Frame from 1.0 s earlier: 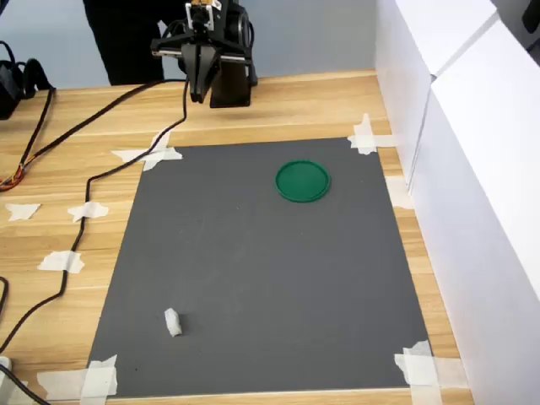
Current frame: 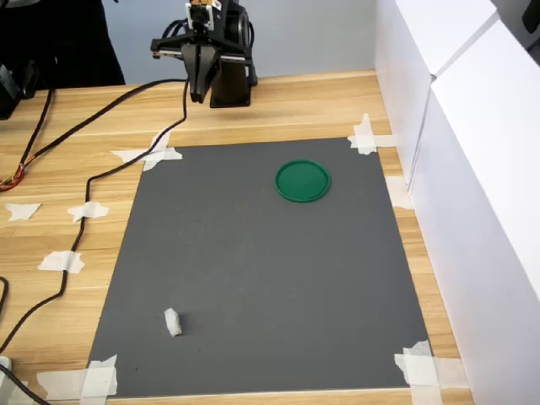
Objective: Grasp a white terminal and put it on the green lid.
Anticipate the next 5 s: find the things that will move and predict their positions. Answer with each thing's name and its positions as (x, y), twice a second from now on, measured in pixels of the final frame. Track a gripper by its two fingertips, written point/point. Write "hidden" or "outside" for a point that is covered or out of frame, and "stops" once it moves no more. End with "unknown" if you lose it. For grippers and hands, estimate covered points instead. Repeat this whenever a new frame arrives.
gripper: (199, 98)/(199, 98) (199, 98)/(199, 98) (199, 98)/(199, 98) (199, 98)/(199, 98) (202, 96)/(202, 96) (213, 89)/(213, 89) (191, 113)/(187, 113) (190, 146)/(131, 149) (178, 203)/(106, 209) (151, 266)/(80, 277) (188, 300)/(127, 319)

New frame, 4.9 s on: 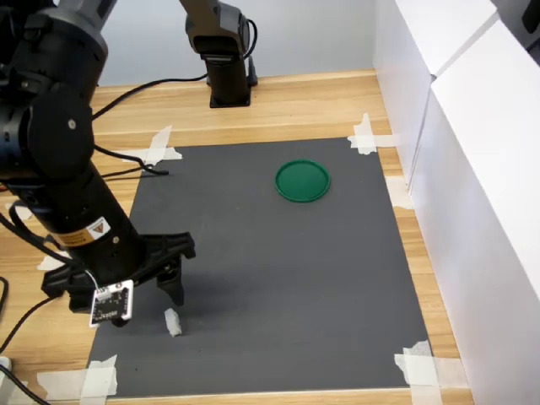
white terminal: (173, 322) (173, 322) (173, 322) (169, 324) (175, 311) (185, 294) (263, 204) (296, 164) (295, 171) stops
gripper: (179, 296)/(116, 314) (211, 308)/(154, 329) (202, 315)/(147, 336) (182, 322)/(164, 328) (180, 315)/(171, 318) (192, 293)/(182, 297) (276, 193)/(269, 198) (298, 159)/(292, 164) (303, 167)/(296, 172) (311, 161)/(288, 179) (302, 133)/(301, 134)

